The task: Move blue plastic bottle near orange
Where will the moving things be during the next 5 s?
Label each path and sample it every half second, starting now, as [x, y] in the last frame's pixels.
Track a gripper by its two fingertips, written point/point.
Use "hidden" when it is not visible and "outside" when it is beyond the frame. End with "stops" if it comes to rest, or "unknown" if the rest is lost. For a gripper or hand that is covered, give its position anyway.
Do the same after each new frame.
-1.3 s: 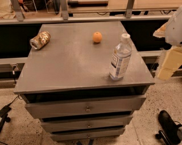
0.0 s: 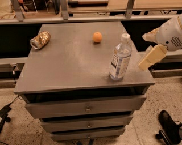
clear blue plastic bottle: [121, 59] [121, 59] [121, 59] [121, 59] [121, 59] [120, 59] [119, 59] [119, 59] [118, 60] [118, 53] [119, 40]
robot gripper: [138, 69]/[143, 37] [136, 71]/[141, 39] [133, 72]/[139, 41] [134, 74]/[138, 40] [131, 77]/[133, 40] [124, 74]/[128, 44] [117, 70]/[123, 47] [112, 68]/[119, 50] [111, 69]/[118, 51] [111, 63]/[118, 44] [112, 49]/[119, 32]

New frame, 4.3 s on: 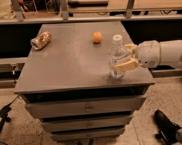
clear blue plastic bottle: [117, 58] [119, 45] [118, 37] [117, 32] [117, 30] [115, 28] [113, 22] [113, 24] [113, 25] [113, 26] [112, 27]
robot gripper: [111, 67]/[118, 48] [112, 54]/[119, 36] [111, 44]/[118, 29] [109, 38]/[117, 25] [108, 36]/[116, 24] [107, 33]/[114, 22] [104, 26]/[112, 16] [104, 27]/[112, 18] [105, 27]/[113, 19] [105, 28]/[114, 20] [103, 28]/[113, 20]

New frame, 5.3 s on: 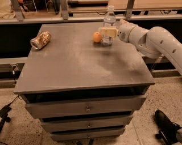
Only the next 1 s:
robot gripper: [99, 30]/[121, 20] [99, 33]/[125, 18] [106, 36]/[131, 14]

